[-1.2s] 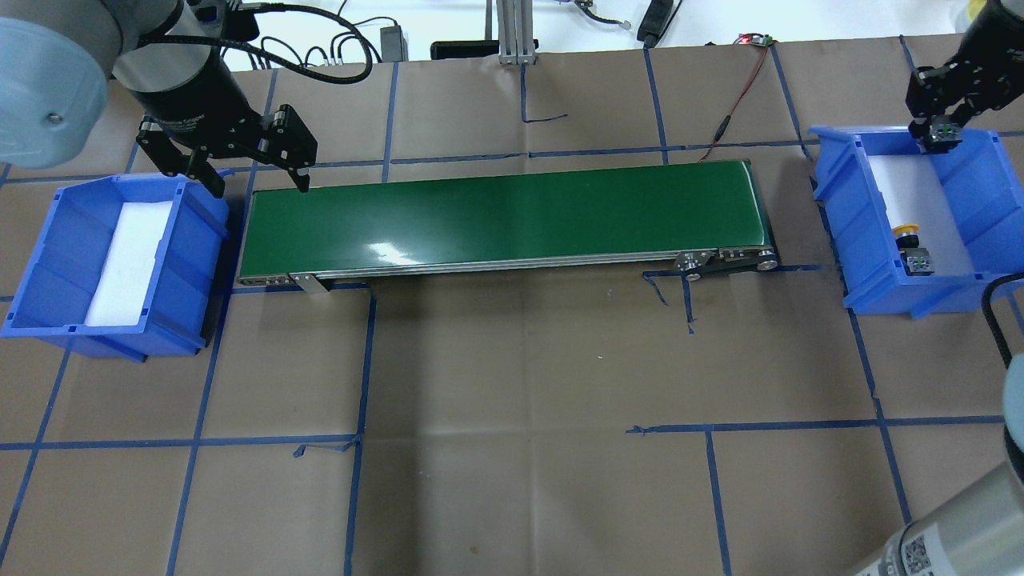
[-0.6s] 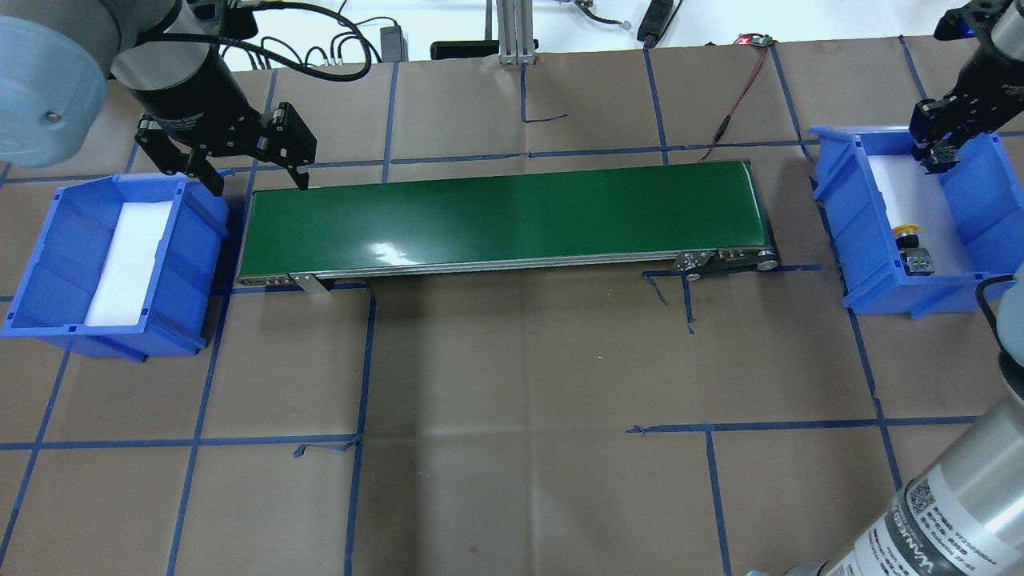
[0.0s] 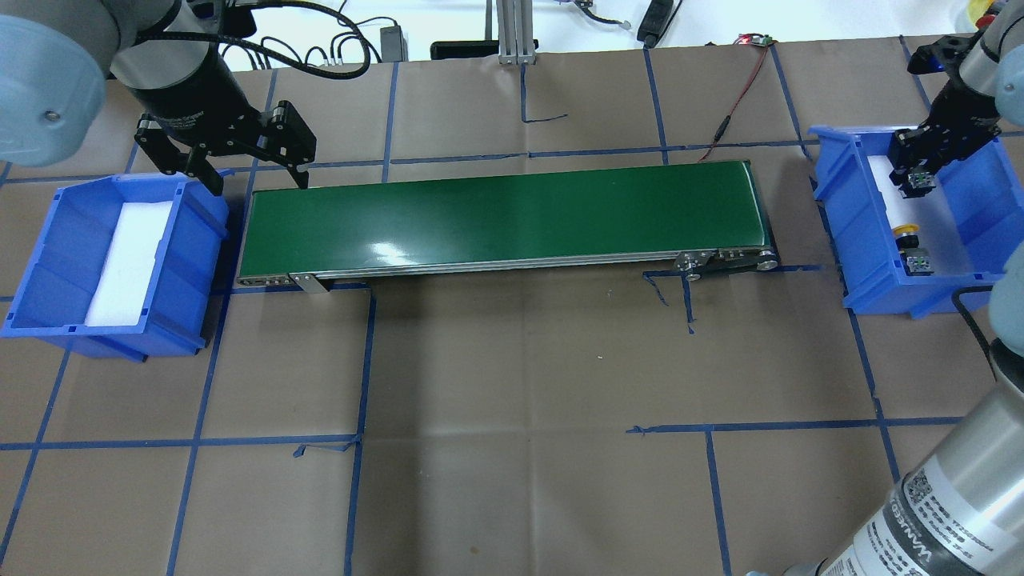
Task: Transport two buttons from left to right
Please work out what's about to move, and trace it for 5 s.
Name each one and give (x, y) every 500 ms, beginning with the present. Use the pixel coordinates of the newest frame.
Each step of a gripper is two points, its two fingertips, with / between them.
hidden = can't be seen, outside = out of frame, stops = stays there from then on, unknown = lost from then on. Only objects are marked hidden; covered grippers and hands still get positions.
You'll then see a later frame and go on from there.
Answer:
red-capped push button: (914, 178) (904, 187) stops
robot's right gripper: (898, 178)/(924, 175) (889, 191)/(914, 188) (880, 191)/(924, 185) (897, 160)/(957, 152) (917, 99)/(988, 83) (789, 104)/(866, 86) (730, 114)/(821, 106) (724, 182)/(815, 174) (720, 205)/(809, 198) (716, 203)/(806, 196) (707, 197)/(795, 192)

